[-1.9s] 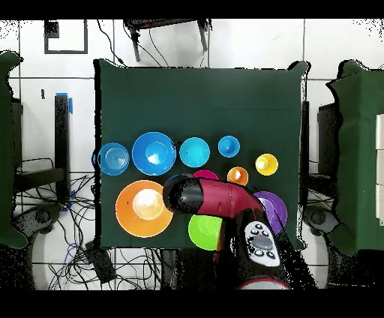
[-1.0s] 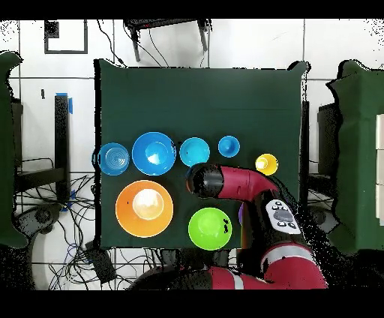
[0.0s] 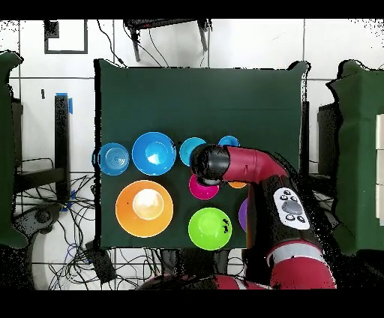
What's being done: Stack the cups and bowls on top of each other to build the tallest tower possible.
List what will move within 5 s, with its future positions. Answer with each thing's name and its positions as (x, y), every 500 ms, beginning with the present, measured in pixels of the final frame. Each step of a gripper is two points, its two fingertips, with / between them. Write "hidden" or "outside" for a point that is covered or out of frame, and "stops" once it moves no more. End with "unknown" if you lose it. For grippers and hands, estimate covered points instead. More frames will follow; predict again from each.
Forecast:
gripper: (203, 166)/(214, 166) (206, 156)/(218, 156) (209, 142)/(221, 141) (209, 140)/(221, 138) (209, 143)/(220, 141) (211, 146)/(222, 144) (213, 147)/(224, 145) stops

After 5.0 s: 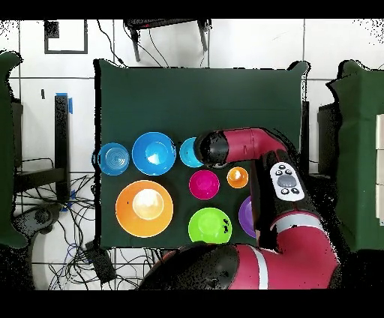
gripper: (213, 150)/(224, 147) (219, 149)/(219, 149) (219, 149)/(219, 149) (219, 144)/(219, 144) (212, 127)/(212, 127) (202, 117)/(202, 117) (194, 109)/(194, 109) (196, 101)/(196, 101) (197, 99)/(197, 99) (197, 98)/(197, 98) (191, 105)/(201, 101)

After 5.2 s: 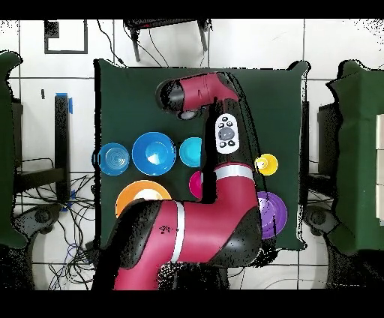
small turquoise bowl: (194, 152) (194, 152) (194, 152) (194, 152) (194, 152) (194, 152) (194, 152) (193, 153) (189, 157) stops
gripper: (191, 107)/(201, 103) (191, 106)/(201, 102) (192, 98)/(202, 94) (193, 93)/(203, 89) (198, 99)/(209, 95) (215, 116)/(227, 113) (229, 130)/(240, 128) (215, 140)/(226, 138) (200, 145)/(211, 143) (201, 150)/(212, 147) (198, 145)/(209, 142)

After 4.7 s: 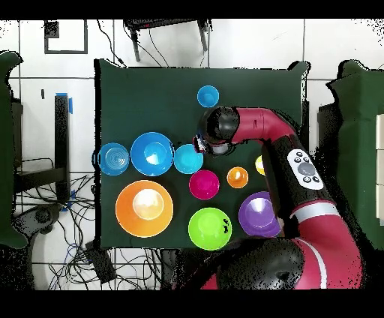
small turquoise bowl: (188, 159) (188, 159) (189, 161) (187, 163) (187, 163) (186, 162) (185, 161) (186, 160) (187, 160) (188, 162) (189, 168)
gripper: (202, 149)/(213, 147) (193, 142)/(204, 139) (187, 148)/(197, 146) (189, 154)/(199, 151) (189, 154)/(199, 152) (184, 156)/(194, 153) (184, 156)/(194, 153) (185, 157)/(195, 154) (188, 160)/(198, 157) (192, 164)/(201, 159) (189, 168)/(199, 164)

